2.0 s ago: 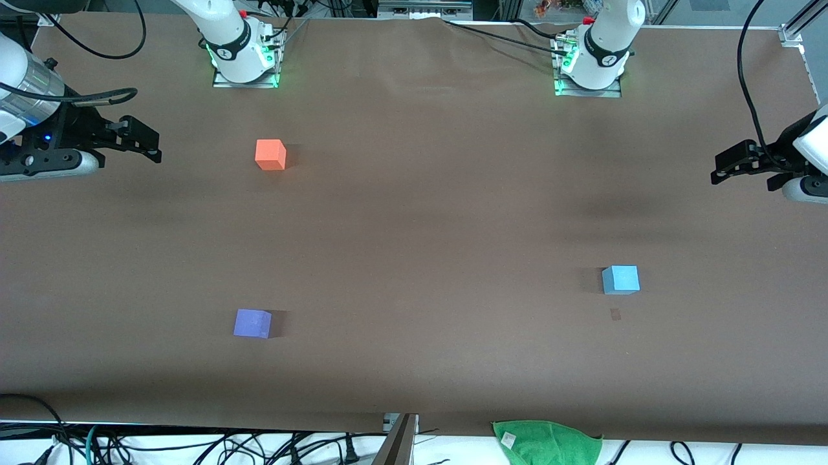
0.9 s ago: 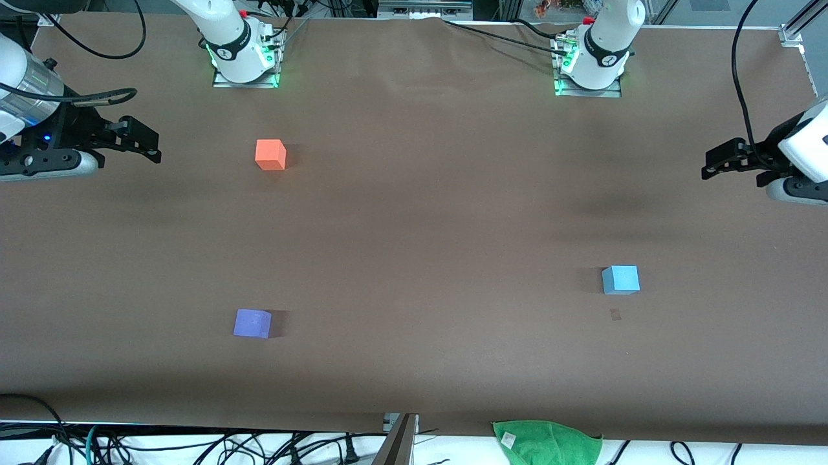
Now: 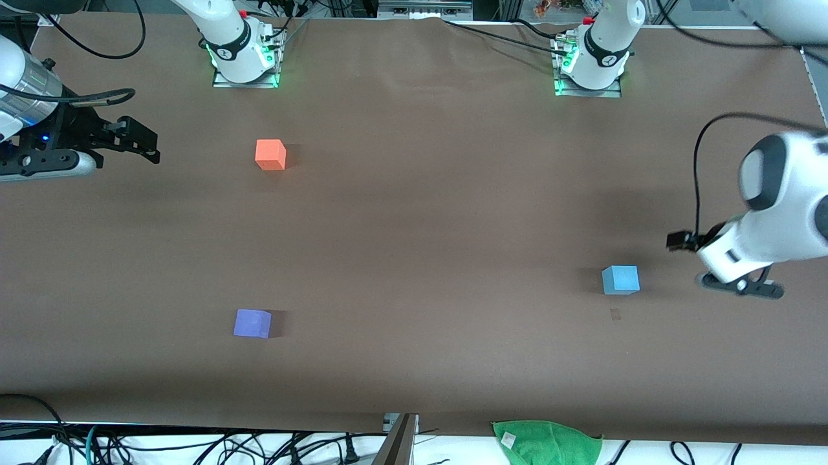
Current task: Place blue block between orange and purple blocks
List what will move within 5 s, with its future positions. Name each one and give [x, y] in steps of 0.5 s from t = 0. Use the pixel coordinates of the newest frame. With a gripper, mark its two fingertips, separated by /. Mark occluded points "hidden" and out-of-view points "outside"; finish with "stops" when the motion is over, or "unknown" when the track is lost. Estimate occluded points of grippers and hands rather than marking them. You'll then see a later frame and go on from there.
light blue block: [621, 279] [621, 279] [621, 279] [619, 279] [620, 278] [621, 277] [622, 276] [553, 250] [488, 226] hidden hidden
robot's left gripper: [672, 248]/[715, 254] [630, 281]/[668, 288] [608, 284]/[641, 288] [604, 285]/[637, 290] [613, 278]/[648, 283] [606, 276]/[638, 280] [609, 279]/[630, 281] [565, 246]/[588, 252] [458, 222]/[480, 227] [422, 213]/[443, 217] [445, 217]/[481, 221]

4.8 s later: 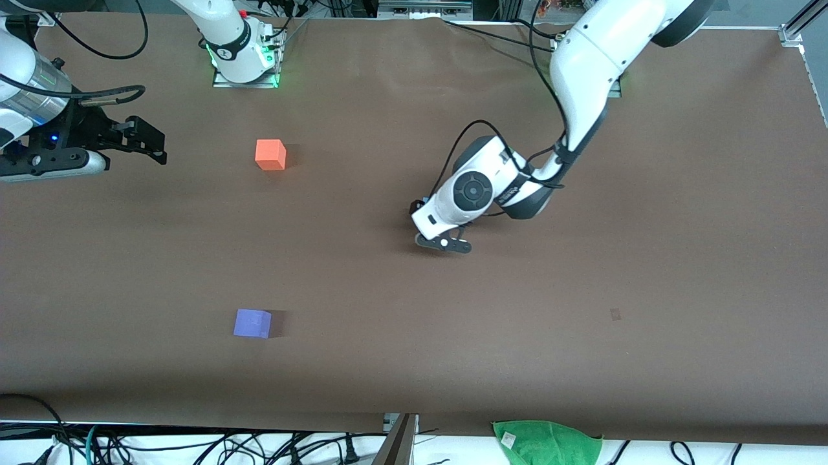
light blue block: hidden [435, 214] [435, 214] [435, 214] [435, 214] [435, 214] [435, 214] [433, 217] [412, 240] [324, 240] [290, 231]
robot's left gripper: [419, 212]/[451, 219] [527, 214]/[569, 216] [659, 167]/[709, 170] [700, 157]/[752, 165] [701, 154]/[755, 158] [694, 149]/[748, 153] stops
robot's right gripper: [111, 165]/[163, 160] [106, 170]/[158, 165] [117, 181]/[167, 178] [194, 213]/[238, 207] [340, 204]/[379, 204] [415, 202]/[450, 203] [417, 212]/[450, 211] [419, 213]/[445, 213] [397, 238]/[419, 238] [308, 242]/[331, 240] [257, 222]/[278, 221]

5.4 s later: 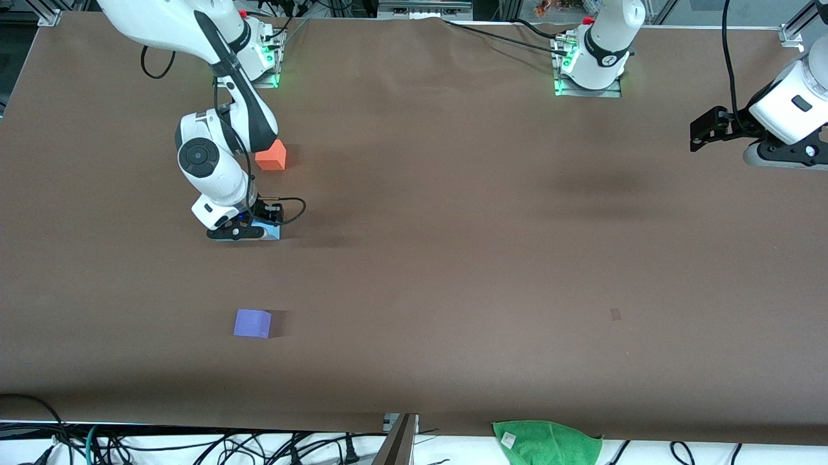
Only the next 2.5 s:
robot's right gripper: [252, 224]/[273, 224] [244, 227]/[275, 227] [214, 206]/[254, 208] [155, 144]/[205, 142] [122, 135]/[173, 130] [109, 145]/[161, 139]

